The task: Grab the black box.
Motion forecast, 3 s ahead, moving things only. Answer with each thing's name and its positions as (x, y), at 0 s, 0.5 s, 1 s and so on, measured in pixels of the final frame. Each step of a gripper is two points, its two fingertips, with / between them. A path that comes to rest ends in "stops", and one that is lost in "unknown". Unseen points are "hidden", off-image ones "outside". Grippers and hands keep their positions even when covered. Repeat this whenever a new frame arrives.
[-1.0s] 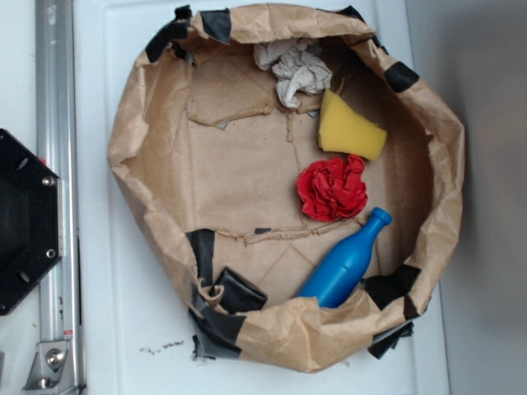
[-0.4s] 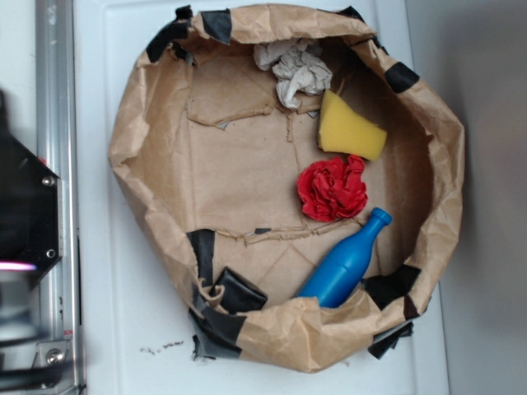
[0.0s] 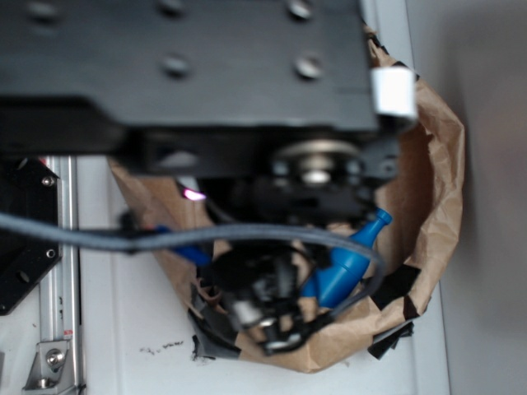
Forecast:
blue plastic bottle: (340, 268) (340, 268) (340, 268) (340, 268) (340, 268) (334, 267) (329, 260)
black robot gripper: (202, 218)/(268, 193) (198, 215)/(257, 187) (206, 247)/(262, 218) (211, 278)/(262, 252) (216, 299)/(260, 278) (213, 295)/(249, 277) (189, 230)/(227, 213)

